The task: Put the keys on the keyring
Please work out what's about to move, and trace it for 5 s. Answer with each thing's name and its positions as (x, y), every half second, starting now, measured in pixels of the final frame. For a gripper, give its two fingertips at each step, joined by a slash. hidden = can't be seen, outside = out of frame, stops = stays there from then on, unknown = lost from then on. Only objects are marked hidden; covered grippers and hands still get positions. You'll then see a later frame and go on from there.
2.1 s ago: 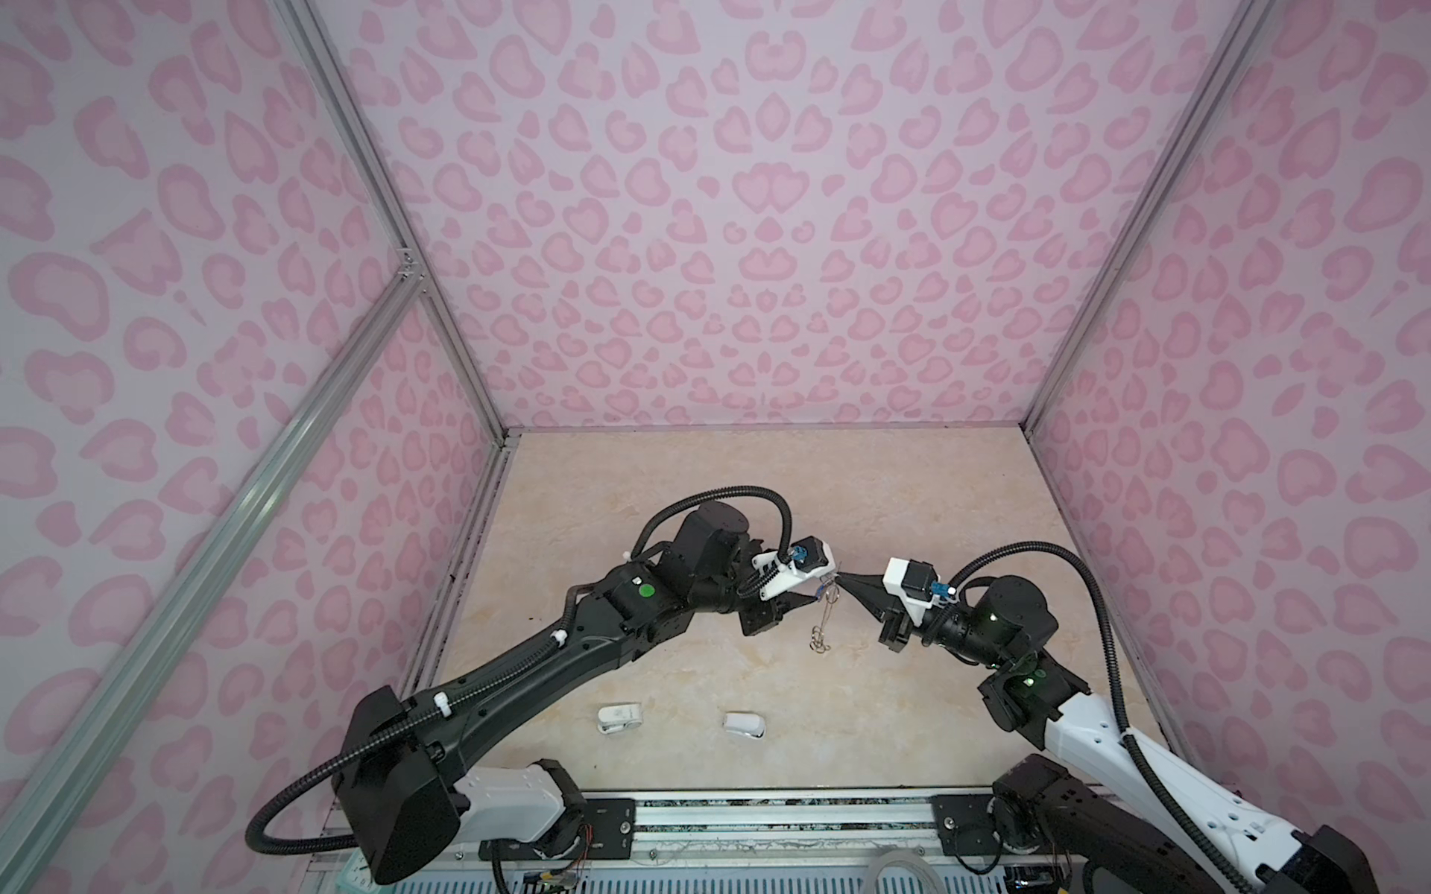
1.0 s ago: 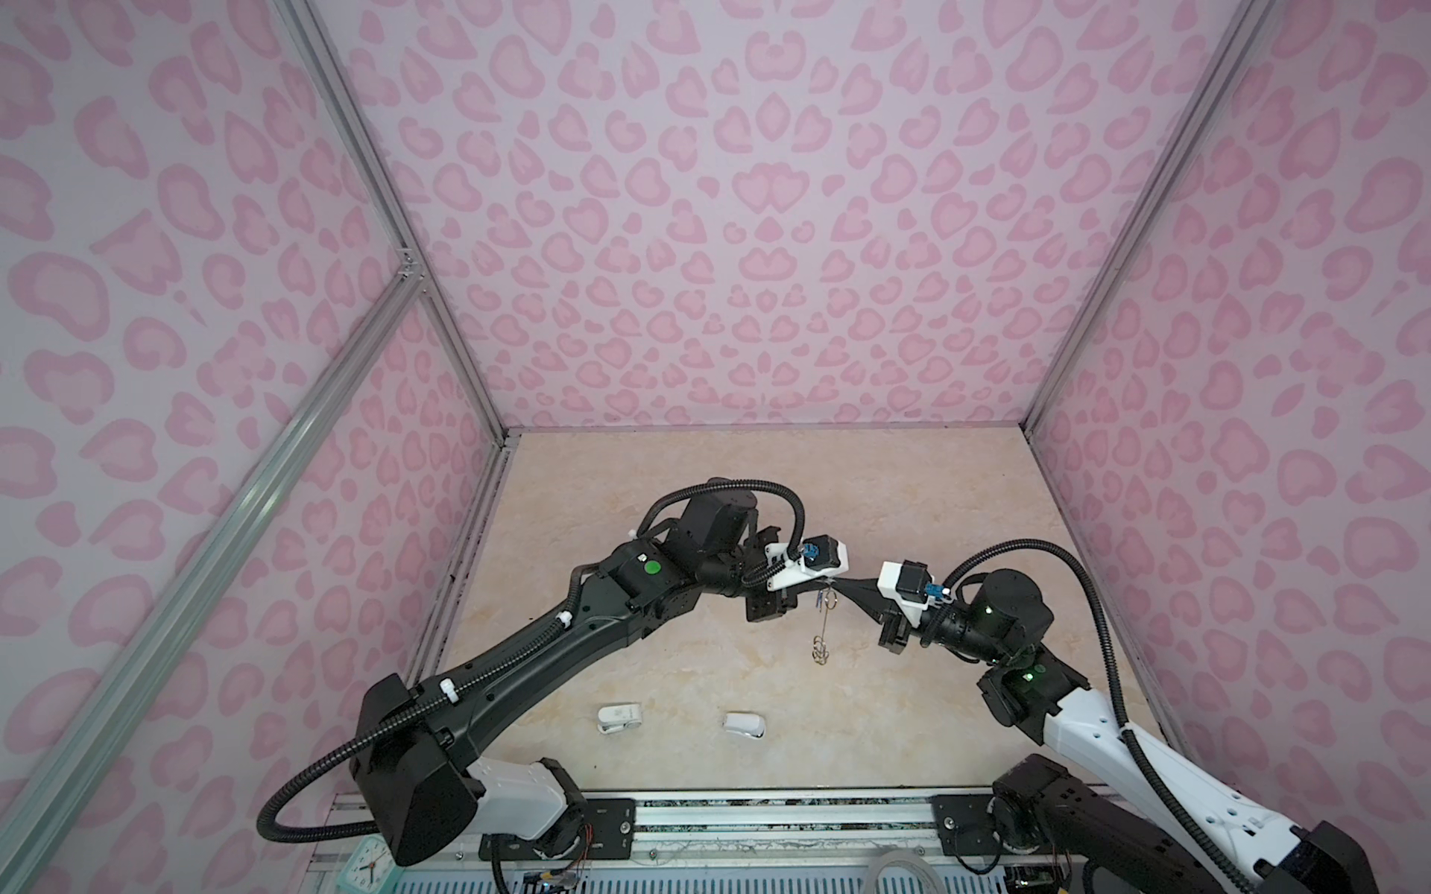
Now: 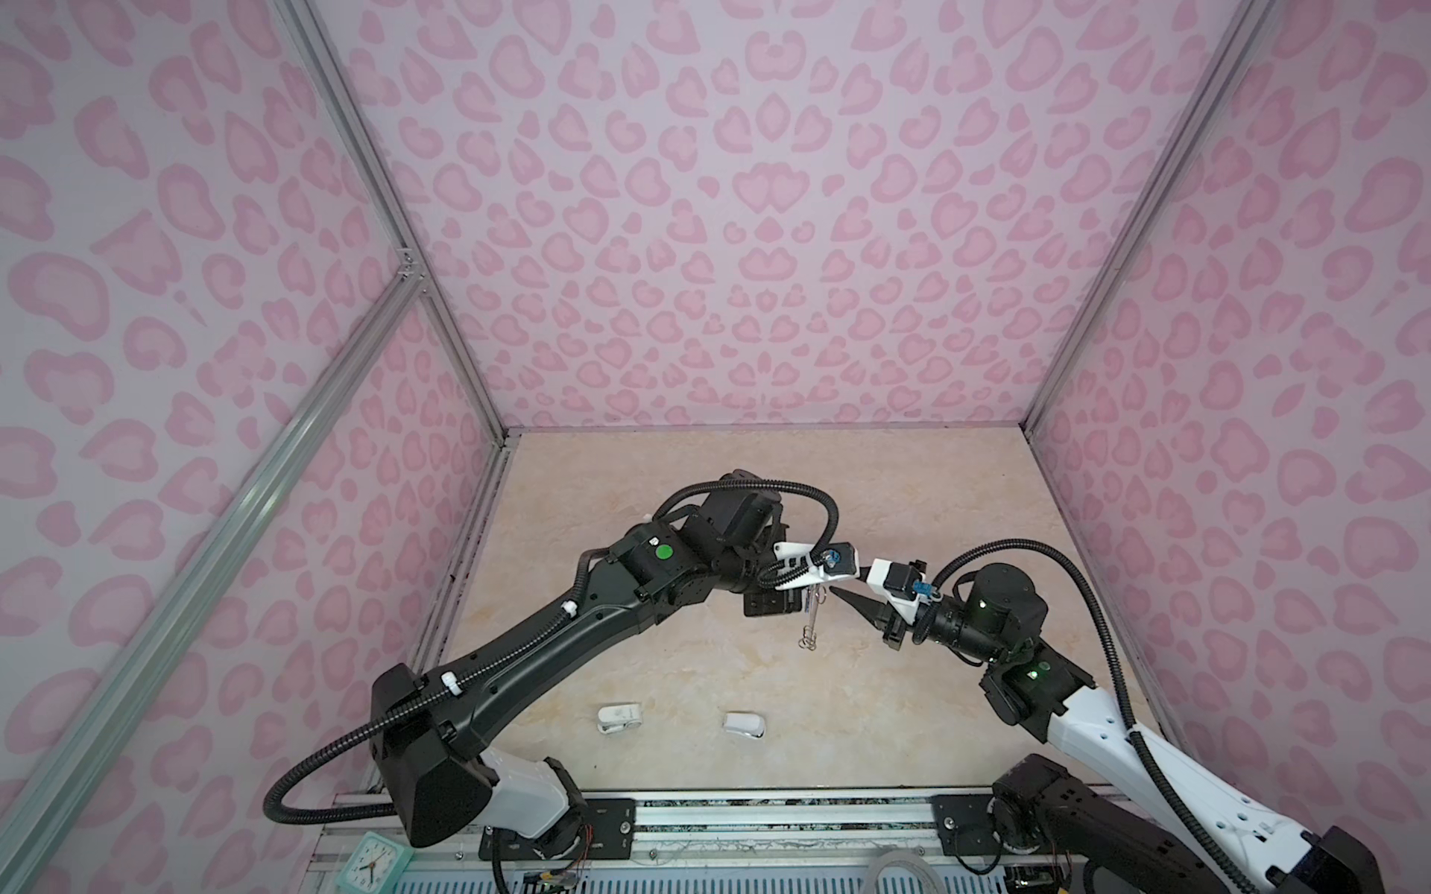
metal keyring holder with rings: (812, 610) (809, 619) (808, 616) (810, 613) (813, 609) (826, 612) (843, 618) (840, 617) (830, 615) stops

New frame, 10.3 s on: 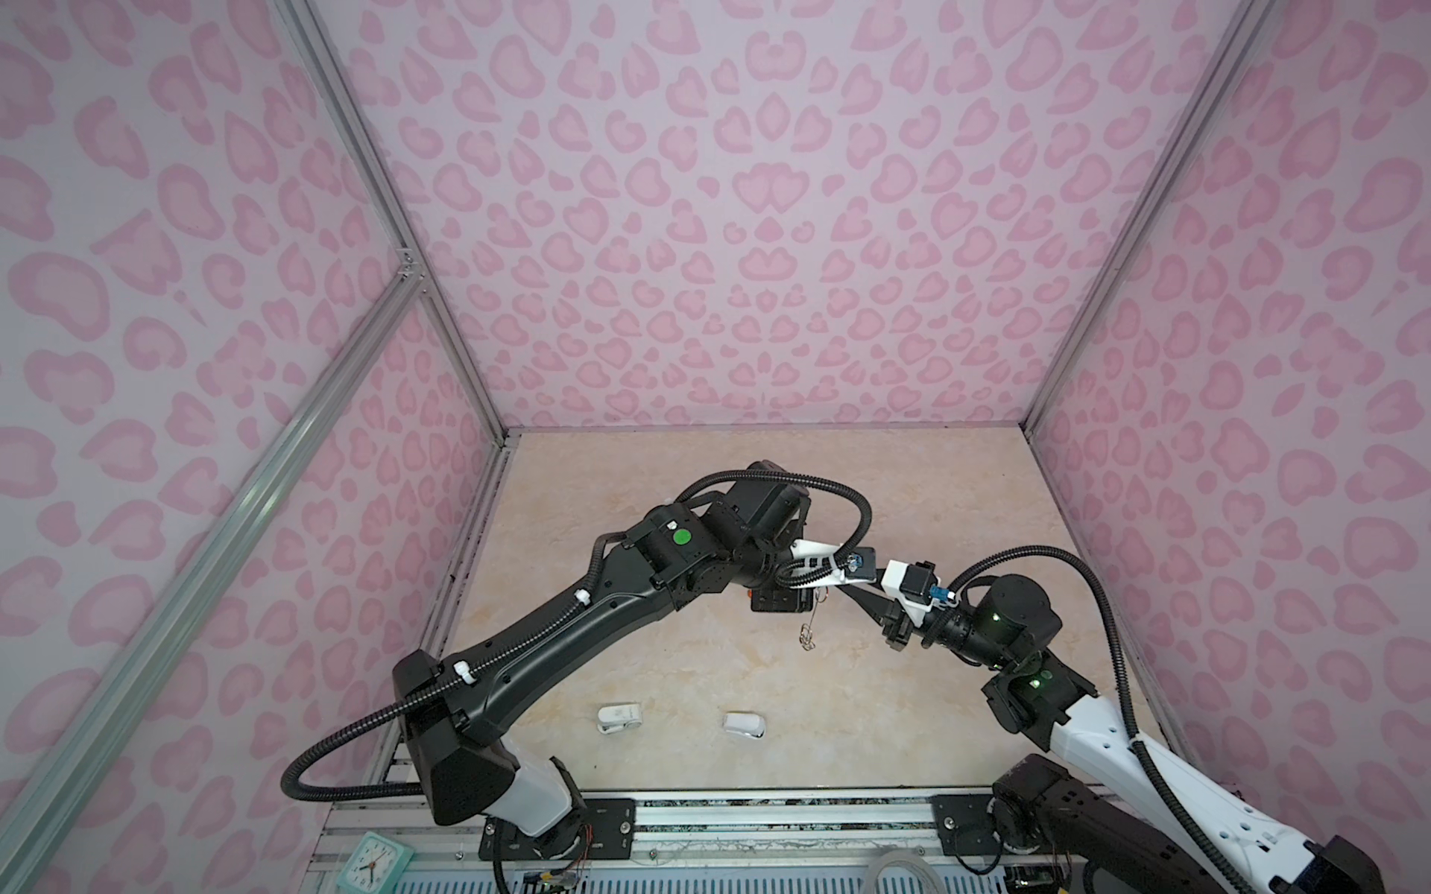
metal keyring holder with rings: (809, 608) (813, 610) (812, 609) (809, 608) (829, 601) (839, 599) (844, 603) (839, 598) (817, 602) stops

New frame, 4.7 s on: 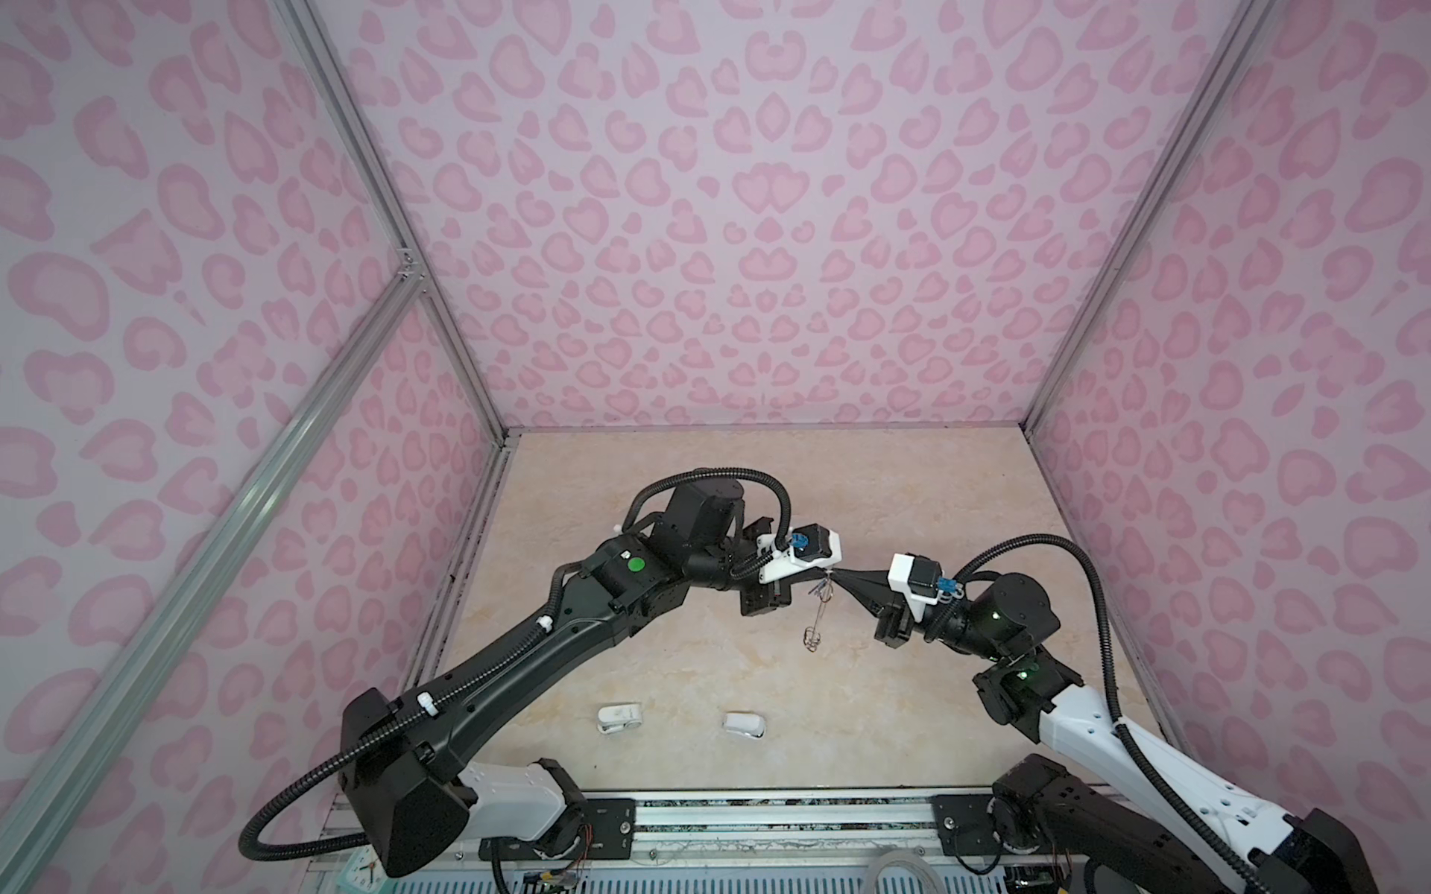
robot's left gripper: (824, 573)/(824, 574) (829, 561)/(829, 561) (831, 566)/(831, 566) (832, 570)/(832, 570) (828, 560)/(828, 583) (811, 567)/(816, 593) (817, 565)/(824, 590) (820, 578)/(826, 603) (820, 570)/(828, 595) stops

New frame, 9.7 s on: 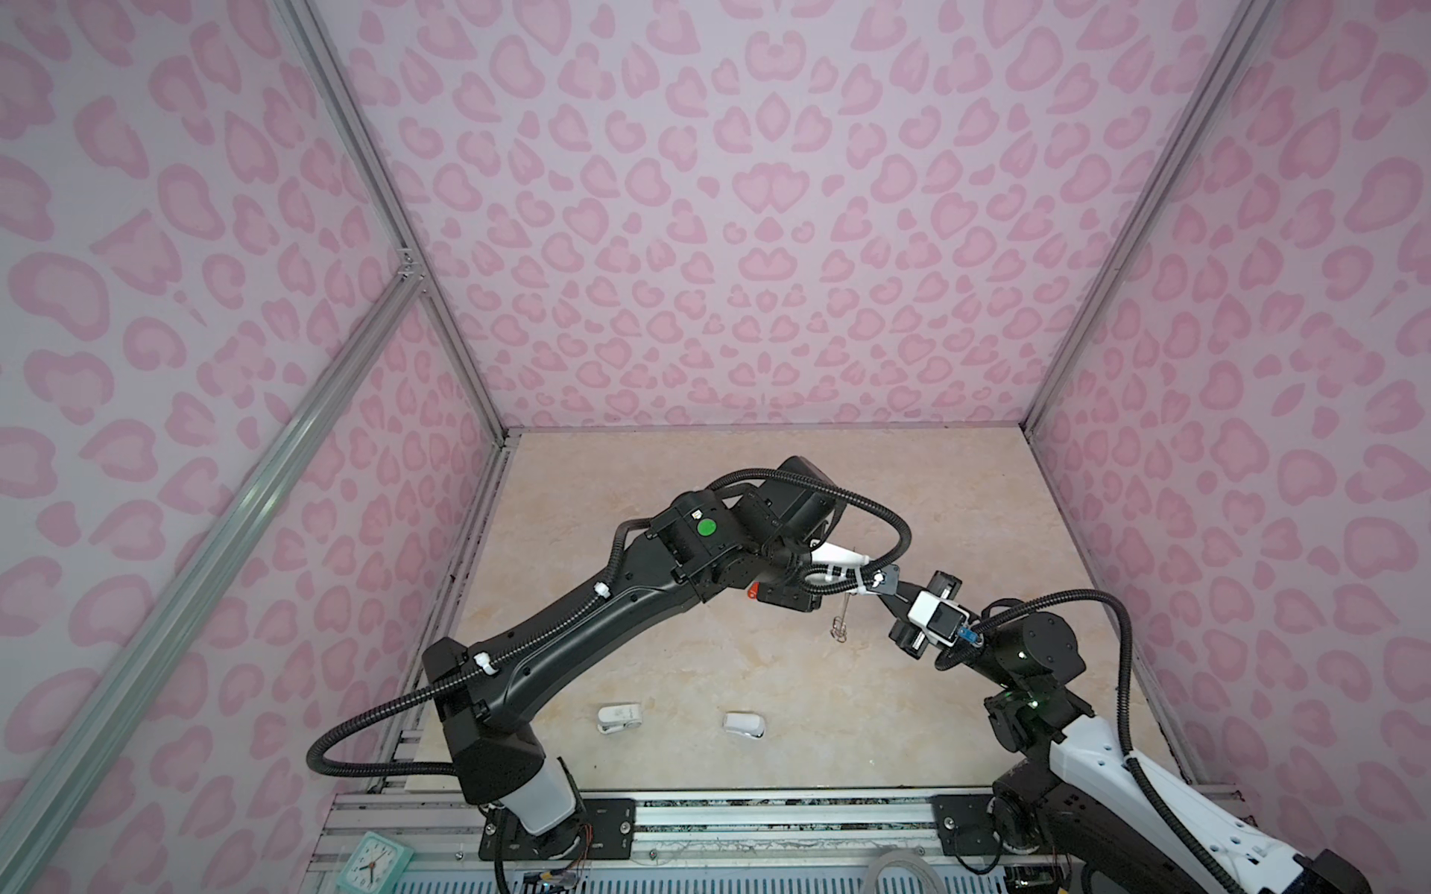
metal keyring holder with rings: (845, 606) (841, 612) (847, 608) (847, 601) (841, 606) (836, 601) (836, 601) (839, 585) (862, 576) (904, 580) (865, 577)
robot's left gripper: (825, 567)/(824, 569) (830, 563)/(830, 565) (829, 564)/(829, 566) (835, 563)/(835, 565) (837, 570)/(837, 572) (836, 566)/(836, 568) (835, 563)/(835, 565) (831, 548)/(831, 550) (867, 535)/(868, 537) (900, 546)/(900, 547) (829, 541)/(830, 542)
robot's right gripper: (858, 572)/(859, 571) (858, 575)/(858, 575) (863, 575)/(863, 575) (859, 578)/(859, 577) (855, 574)/(856, 573) (853, 566)/(853, 565) (851, 561)/(852, 561) (857, 559)/(874, 539) (931, 535)/(959, 524) (945, 539)/(973, 530) (928, 544)/(954, 534)

